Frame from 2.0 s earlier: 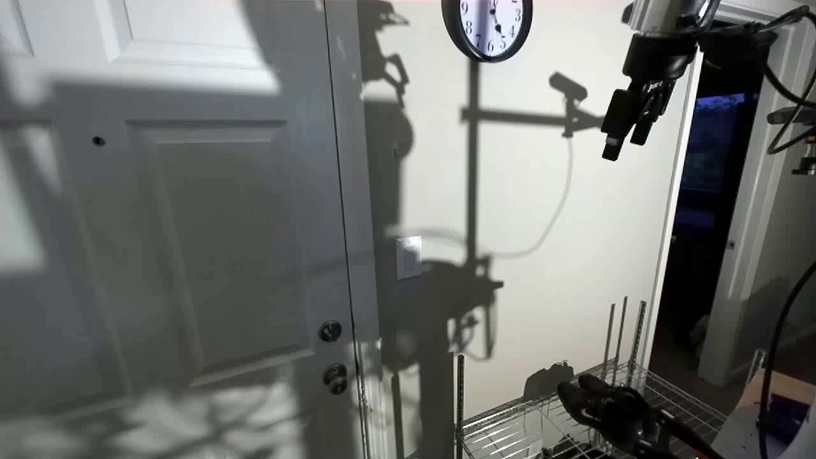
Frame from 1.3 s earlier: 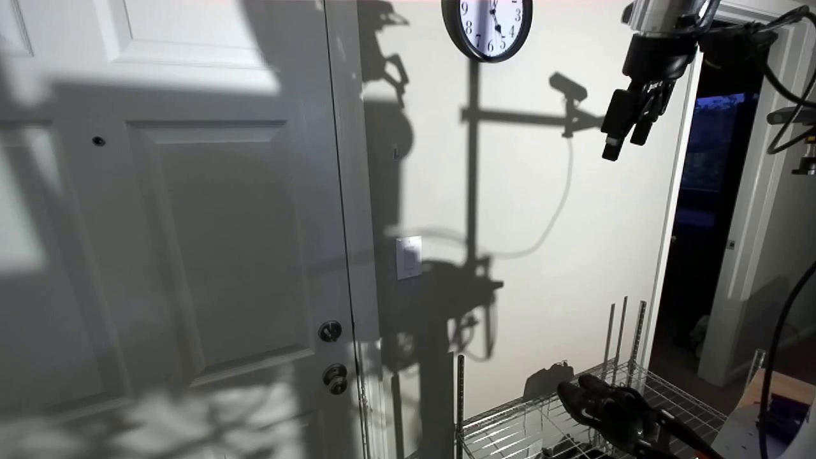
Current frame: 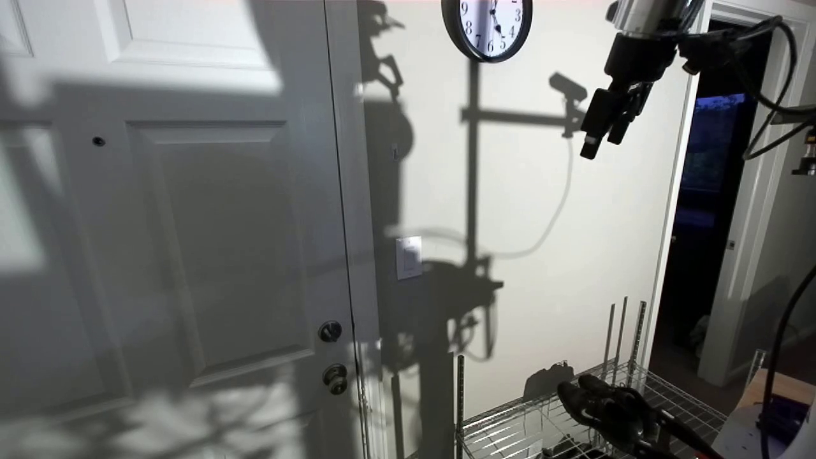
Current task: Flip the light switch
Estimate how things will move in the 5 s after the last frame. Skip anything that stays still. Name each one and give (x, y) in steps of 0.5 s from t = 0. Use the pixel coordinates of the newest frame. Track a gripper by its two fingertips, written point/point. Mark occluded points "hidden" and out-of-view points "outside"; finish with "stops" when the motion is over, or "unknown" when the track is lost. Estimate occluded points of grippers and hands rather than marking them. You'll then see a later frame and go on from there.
gripper: (614, 143)/(588, 156) (538, 167)/(512, 180) (497, 207)/(471, 220) (482, 224)/(455, 236) (480, 225)/(453, 236) (480, 225)/(453, 236) (481, 225)/(454, 237) (482, 235)/(455, 246) (476, 238)/(449, 249) (473, 241)/(446, 251) (465, 249)/(440, 261)

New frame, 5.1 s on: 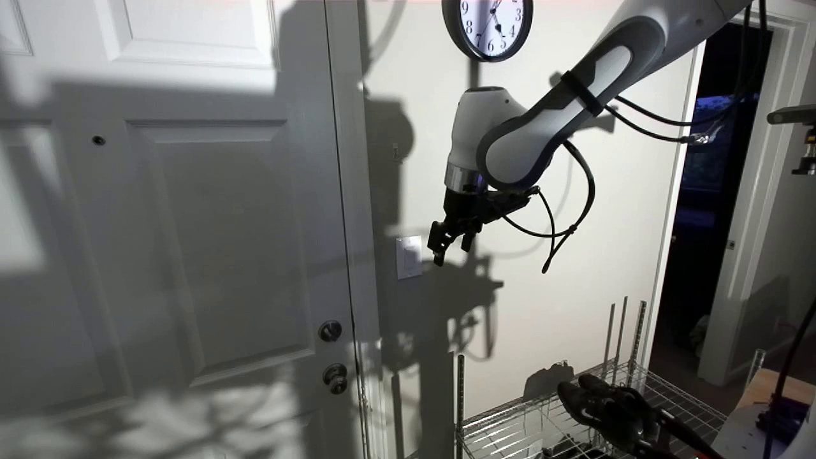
gripper: (465, 250)/(439, 263) (453, 263)/(428, 277) (445, 264)/(419, 280) (439, 254)/(414, 272) (439, 251)/(413, 269) (439, 252)/(414, 270) (439, 252)/(414, 270) (439, 252)/(414, 270) (431, 258)/(414, 270) (430, 263)/(425, 266) (424, 257)/(423, 257)

